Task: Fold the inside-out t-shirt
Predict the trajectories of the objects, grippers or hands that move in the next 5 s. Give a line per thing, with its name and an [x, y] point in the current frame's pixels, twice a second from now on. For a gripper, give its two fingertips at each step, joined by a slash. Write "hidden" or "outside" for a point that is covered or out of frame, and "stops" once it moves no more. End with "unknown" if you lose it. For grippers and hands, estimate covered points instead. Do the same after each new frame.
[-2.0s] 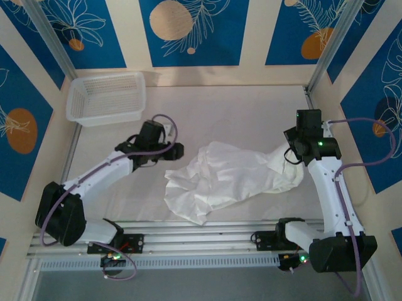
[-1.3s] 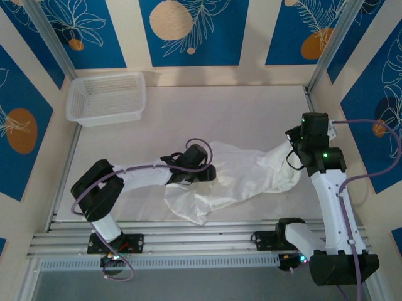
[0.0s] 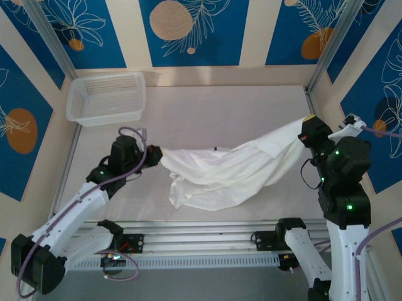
white t-shirt: [234, 170] [230, 176] [230, 176] [230, 176] [225, 148] [230, 118] [234, 144] [230, 162] [226, 169] stops
robot's left gripper: [161, 150]/[161, 150] [163, 168]/[165, 167] [154, 172]/[161, 169] [164, 172]/[171, 169] [159, 132]/[159, 132] [127, 79]/[127, 79] [137, 138]/[137, 138] [142, 178]/[142, 178] [140, 180]/[143, 178] [136, 189]/[140, 186] [143, 190]/[147, 186]
robot's right gripper: [311, 115]/[311, 116] [296, 134]/[296, 134] [296, 135]/[296, 135] [295, 134]/[295, 135] [299, 104]/[299, 104] [336, 30]/[336, 30] [317, 96]/[317, 97] [292, 173]/[292, 174] [295, 171]/[295, 172] [295, 169]/[295, 169] [295, 168]/[295, 168]

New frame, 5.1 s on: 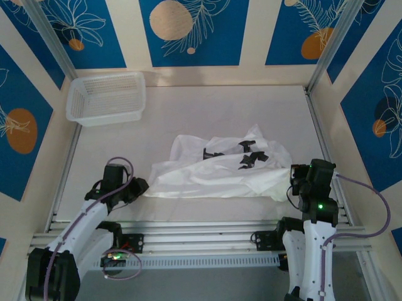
white t-shirt: [226, 169] [226, 169] [226, 169] [227, 168] [229, 141] [238, 113] [240, 133] [229, 146] [231, 150] [233, 154] [231, 151]
robot's left gripper: [144, 189]/[147, 186] [144, 194]/[147, 191] [144, 193]/[148, 190] [147, 193]/[149, 192] [139, 112]/[139, 112] [112, 66]/[112, 66] [98, 54]/[98, 54] [152, 71]/[155, 69] [156, 83]/[167, 77] [179, 142]/[179, 142] [169, 156]/[169, 156]
robot's right gripper: [295, 168]/[295, 168] [295, 168]/[295, 168] [295, 168]/[295, 168] [295, 168]/[295, 168] [317, 107]/[317, 108] [388, 42]/[388, 43] outside [282, 55]/[283, 57] [265, 69]/[276, 87] [269, 145]/[269, 146] [256, 145]/[256, 145]

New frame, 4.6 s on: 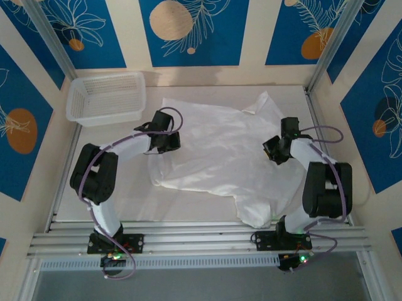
white t-shirt: [234, 154] [230, 150] [229, 149] stops
robot's left gripper: [178, 145]/[178, 145] [167, 157]/[167, 157] [159, 140]/[165, 138] [153, 156]/[161, 154] [155, 158]/[163, 156] [156, 158]/[164, 156] [157, 159]/[164, 157] stops
robot's right gripper: [267, 152]/[267, 153] [254, 141]/[255, 141] [261, 131]/[262, 132] [278, 182]/[284, 192] [262, 187]/[265, 190] [232, 173]/[243, 183] [259, 198]/[270, 210] [250, 202]/[258, 209] [248, 202]/[253, 207] [255, 206]/[265, 216] [256, 205]/[260, 211]

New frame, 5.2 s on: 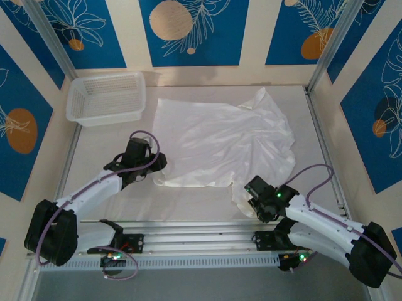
white t-shirt: [227, 148] [227, 146] [226, 146] [226, 147] [226, 147] [226, 146] [226, 145] [226, 145] [226, 145] [226, 145] [227, 138]
robot's left gripper: [156, 162]/[164, 160] [156, 162]/[164, 160] [157, 162]/[165, 160] [160, 167]/[168, 166] [154, 169]/[163, 167] [154, 170]/[163, 169] [153, 180]/[161, 179] [155, 176]/[159, 177] [136, 175]/[142, 173] [148, 176]/[157, 176] [145, 168]/[145, 168]
robot's right gripper: [255, 203]/[261, 212] [250, 201]/[251, 201] [217, 169]/[224, 172] [243, 205]/[254, 209] [238, 209]/[247, 213] [239, 206]/[239, 206] [247, 185]/[247, 185] [255, 184]/[255, 184] [276, 177]/[277, 177] [271, 175]/[271, 176] [288, 161]/[288, 162]

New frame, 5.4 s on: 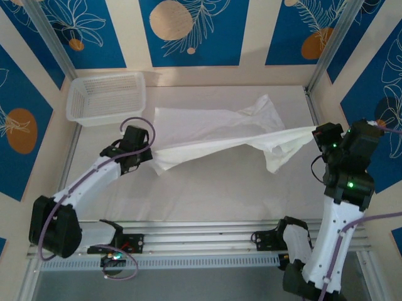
white t-shirt: [228, 132] [228, 135] [227, 137] [227, 137] [227, 135] [229, 127] [231, 121] [228, 120] [226, 119] [226, 78] [224, 69]
robot's left gripper: [142, 152]/[142, 152] [148, 153]/[152, 151] [157, 159]/[164, 158] [155, 159]/[165, 158] [161, 165]/[169, 166] [162, 163]/[162, 163] [125, 81]/[125, 81] [105, 56]/[105, 56] [97, 40]/[97, 40] [118, 22]/[118, 22] [135, 76]/[135, 76]
robot's right gripper: [324, 126]/[324, 127] [307, 127]/[307, 127] [302, 127]/[303, 128] [299, 128]/[300, 128] [300, 128]/[300, 128] [300, 128]/[300, 128] [333, 69]/[333, 69] [371, 19]/[371, 19] outside outside [299, 46]/[299, 46]

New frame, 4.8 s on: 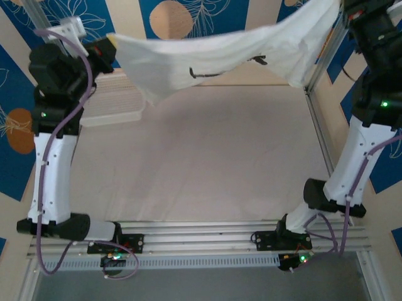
white t-shirt: [226, 53] [221, 93] [215, 128] [214, 139] [214, 139] [214, 139] [214, 140] [214, 140] [215, 149] [215, 144] [215, 141]
robot's left gripper: [113, 39]/[113, 39] [155, 137]/[155, 137] [133, 154]/[136, 152] [125, 161]/[136, 155] [127, 166]/[138, 161] [130, 175]/[141, 170] [131, 180]/[140, 174] [136, 176]/[136, 175] [130, 180]/[130, 180] [136, 153]/[136, 153] [138, 153]/[138, 153]
robot's right gripper: outside [270, 145]/[270, 146] [282, 169]/[282, 175] [277, 152]/[284, 168] [271, 162]/[276, 170] [274, 161]/[274, 161] [275, 163]/[275, 163] [274, 163]/[274, 163] [280, 179]/[280, 179] [283, 160]/[283, 160] [282, 150]/[282, 151]

